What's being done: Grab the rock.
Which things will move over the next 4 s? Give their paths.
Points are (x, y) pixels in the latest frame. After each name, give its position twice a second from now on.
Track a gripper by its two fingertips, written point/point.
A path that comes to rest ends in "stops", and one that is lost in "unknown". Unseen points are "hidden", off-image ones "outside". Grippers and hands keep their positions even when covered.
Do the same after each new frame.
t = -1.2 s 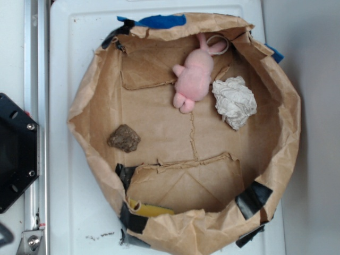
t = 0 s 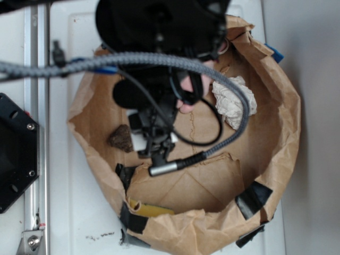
robot's right gripper: (140, 71)/(154, 143) (139, 71)/(154, 143) (143, 95)/(154, 158) (144, 119)/(153, 173) (128, 104)/(138, 156) (110, 114)/(122, 164) (119, 124)/(127, 171) (123, 120)/(133, 163) (118, 123)/(128, 157)

